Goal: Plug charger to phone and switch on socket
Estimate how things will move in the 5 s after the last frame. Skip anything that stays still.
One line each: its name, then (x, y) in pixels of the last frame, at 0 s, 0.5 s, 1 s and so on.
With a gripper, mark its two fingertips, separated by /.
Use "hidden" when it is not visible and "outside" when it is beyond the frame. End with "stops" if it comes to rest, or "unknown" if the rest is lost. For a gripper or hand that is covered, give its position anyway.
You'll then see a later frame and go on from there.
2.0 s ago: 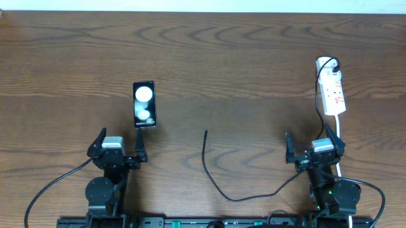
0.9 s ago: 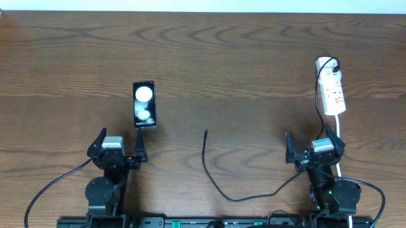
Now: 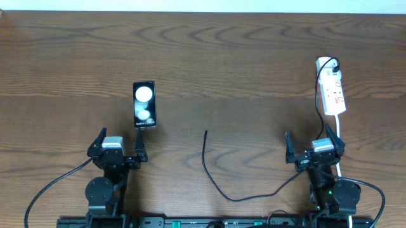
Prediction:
robot's left gripper: (107, 129)/(140, 130) (107, 129)/(140, 130) (107, 129)/(139, 130) (107, 129)/(139, 130) (107, 129)/(139, 130) (105, 128)/(138, 129) (94, 94)/(131, 96) (110, 82)/(141, 84) (121, 88)/(149, 88) (126, 97)/(154, 95) (128, 101)/(156, 99)

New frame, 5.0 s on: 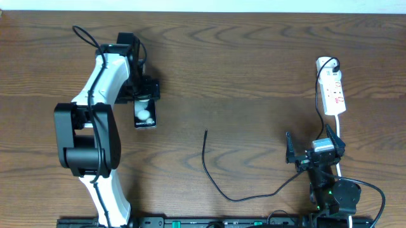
robot's left gripper: (128, 101)/(156, 99) (130, 100)/(157, 97) (131, 102)/(158, 99) (131, 106)/(158, 103) (132, 106)/(158, 104) (132, 106)/(158, 104) (132, 106)/(159, 103) stops

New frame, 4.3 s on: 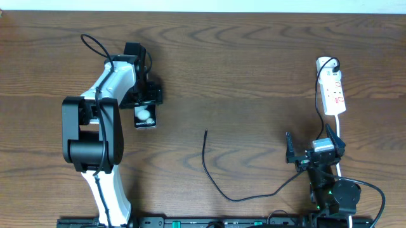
black smartphone: (145, 104) (145, 104) (145, 104) (145, 104) (145, 104) (145, 105) (145, 100) (161, 92) (188, 76) (197, 67) (199, 65)
robot's left gripper: (133, 106)/(158, 103) (134, 106)/(157, 103) (136, 106)/(155, 103) (137, 105)/(154, 103) (137, 105)/(154, 103) (137, 106)/(154, 104) (136, 101)/(153, 99) (151, 94)/(168, 90) (185, 79)/(194, 67) (195, 74)/(198, 55) (197, 72)/(198, 51)

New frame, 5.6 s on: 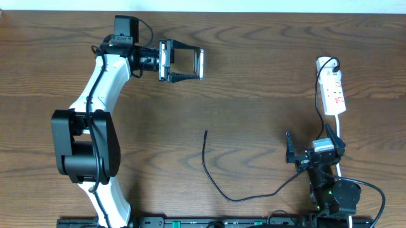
black smartphone: (199, 64) (193, 59) (194, 59) (194, 59) (194, 59) (194, 59) (193, 58) (191, 59) (185, 63) stops
robot's left gripper: (197, 73)/(198, 50) (192, 69)/(192, 46) (192, 69)/(192, 46) (192, 69)/(192, 46) (192, 69)/(192, 46) (192, 68)/(192, 46) (192, 66)/(192, 44) (188, 64)/(190, 44) (179, 73)/(184, 56) (179, 75)/(185, 57) (180, 75)/(187, 58)
robot's right gripper: (288, 133)/(324, 125) (288, 133)/(324, 125) (288, 133)/(324, 125) (288, 133)/(324, 125) (288, 133)/(324, 125) (288, 133)/(324, 125) (288, 133)/(324, 125) (288, 133)/(324, 125) (289, 133)/(325, 125) (289, 129)/(327, 120) (285, 119)/(319, 103)

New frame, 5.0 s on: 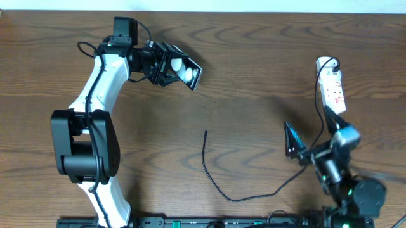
black smartphone: (185, 67) (200, 73) (213, 79) (215, 80) (220, 83) (227, 86) (233, 90) (235, 92) (235, 93) (235, 94) (238, 92)
robot's left gripper: (180, 75)/(187, 58) (195, 80)/(204, 64) (207, 85)/(218, 70) (209, 87)/(218, 70) (217, 90)/(227, 74) (219, 91)/(229, 75) (227, 96)/(238, 80) (228, 97)/(239, 81) (228, 97)/(239, 81) (228, 97)/(239, 81) (227, 99)/(243, 76)
robot's right gripper: (285, 119)/(319, 103) (263, 90)/(273, 75) (235, 93)/(244, 92) (230, 91)/(247, 89) (229, 91)/(244, 90) (222, 92)/(237, 94) (225, 92)/(237, 95) (228, 93)/(235, 94) (230, 94)/(234, 94) (233, 95)/(234, 95) (235, 95)/(235, 95)

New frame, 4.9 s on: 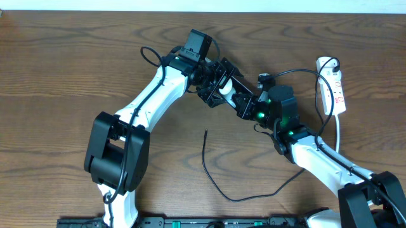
black smartphone: (235, 94) (249, 82) (249, 58) (246, 56) (238, 59) (232, 61) (233, 61) (235, 59) (236, 57) (236, 57) (211, 49)
robot's left gripper: (227, 99)/(243, 76) (235, 82)/(248, 59) (226, 61)/(236, 40) (226, 45)/(236, 27) (225, 40)/(237, 23) (231, 37)/(237, 25) (230, 40)/(239, 22) (233, 36)/(237, 30) (235, 34)/(235, 33) (235, 34)/(235, 33) (215, 27)/(215, 26)
robot's right gripper: (234, 96)/(234, 96) (249, 85)/(249, 85) (249, 60)/(249, 60) (245, 60)/(245, 60) (233, 63)/(233, 63) (230, 65)/(230, 65) (231, 64)/(231, 64) (233, 62)/(233, 62) (234, 60)/(234, 60) (239, 51)/(229, 69) (238, 51)/(228, 72)

